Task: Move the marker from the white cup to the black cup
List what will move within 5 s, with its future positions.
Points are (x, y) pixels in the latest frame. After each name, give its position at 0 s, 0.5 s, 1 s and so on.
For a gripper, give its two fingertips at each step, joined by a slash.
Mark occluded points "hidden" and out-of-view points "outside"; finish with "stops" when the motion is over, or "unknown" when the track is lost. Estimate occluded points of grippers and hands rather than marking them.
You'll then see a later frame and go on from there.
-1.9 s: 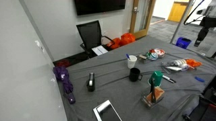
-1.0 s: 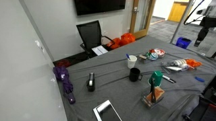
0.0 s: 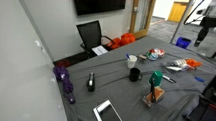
gripper: (197, 42)/(196, 46) (192, 43)/(191, 46) (172, 44)/(172, 46) (160, 44)/(161, 47) (158, 44)/(159, 47) (153, 46)/(152, 49) (143, 52)/(140, 56) (135, 54)/(133, 58) (133, 54)/(130, 58) (132, 54)/(128, 57) (131, 54)/(127, 58)

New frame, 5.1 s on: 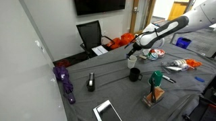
marker with blue cap: (130, 60) (130, 60) (130, 60) (130, 60) (129, 60) (129, 60) (129, 59) (128, 56) (129, 53) (130, 52) (131, 55)
gripper: (131, 54)/(127, 58) (130, 54)/(126, 58) (129, 54)/(127, 59) (128, 56)/(127, 60) (127, 58)/(127, 59) (127, 57)/(127, 59) (127, 56)/(126, 57) (126, 53)/(126, 55) (127, 49)/(127, 50) (127, 48)/(127, 49) (128, 52)/(129, 53)

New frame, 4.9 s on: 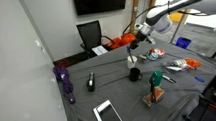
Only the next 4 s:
marker with blue cap: (131, 54) (131, 59) (132, 63) (134, 66) (134, 69) (133, 70) stops
gripper: (128, 51)/(128, 52) (128, 56)/(129, 57) (129, 60)/(130, 61) (131, 63)/(131, 64) (132, 66)/(133, 67) (132, 65)/(134, 68) (131, 59)/(134, 65) (134, 56)/(137, 63) (136, 53)/(139, 60)

